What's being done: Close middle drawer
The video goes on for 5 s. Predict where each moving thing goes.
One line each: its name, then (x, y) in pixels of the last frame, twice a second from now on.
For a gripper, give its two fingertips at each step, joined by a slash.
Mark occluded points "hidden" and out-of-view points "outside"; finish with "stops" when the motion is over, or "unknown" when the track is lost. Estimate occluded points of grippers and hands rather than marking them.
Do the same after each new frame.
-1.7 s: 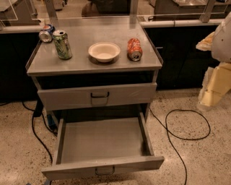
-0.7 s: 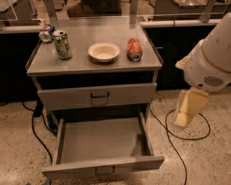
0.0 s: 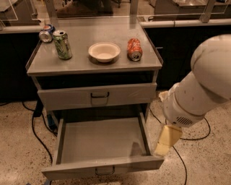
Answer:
robot gripper: (160, 95)/(158, 155) (158, 108)/(157, 167) (156, 115)/(155, 170) (153, 118)/(152, 170) (147, 122)/(149, 172) (141, 126)/(146, 175) (135, 130)/(143, 178) (128, 136)/(135, 184) (126, 138)/(132, 184) stops

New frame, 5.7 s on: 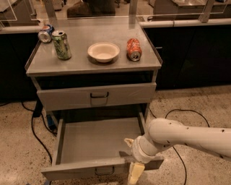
robot gripper: (125, 140)/(131, 184) (123, 143)/(129, 184) (123, 144)/(129, 184) (124, 146)/(131, 184) (126, 148)/(133, 184) (126, 146)/(132, 184) (126, 146)/(132, 184) (125, 147)/(131, 184) stops

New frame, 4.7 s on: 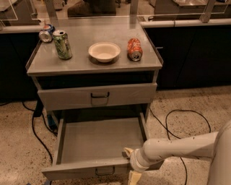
robot gripper: (125, 148)/(131, 184) (124, 147)/(130, 184) (123, 150)/(127, 182) (122, 154)/(124, 174) (122, 157)/(123, 171) (122, 156)/(123, 170) (122, 154)/(123, 168) (122, 154)/(123, 168) (122, 151)/(123, 165) stops

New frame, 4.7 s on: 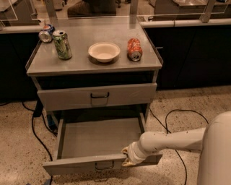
robot gripper: (122, 151)/(123, 165) (122, 150)/(123, 164) (122, 149)/(123, 163) (122, 148)/(122, 162) (122, 147)/(122, 161) (121, 147)/(122, 160) (121, 147)/(122, 160) (121, 147)/(122, 160) (120, 146)/(124, 165) (121, 139)/(128, 171) (123, 137)/(131, 173)

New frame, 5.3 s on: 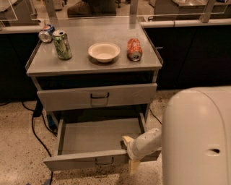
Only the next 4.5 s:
robot gripper: (123, 137)/(132, 174) (126, 134)/(132, 171) (125, 132)/(129, 168) (124, 133)/(128, 170) (123, 134)/(127, 171) (122, 132)/(126, 171) (121, 129)/(127, 169) (122, 124)/(131, 166) (127, 120)/(136, 164) (131, 119)/(139, 164)

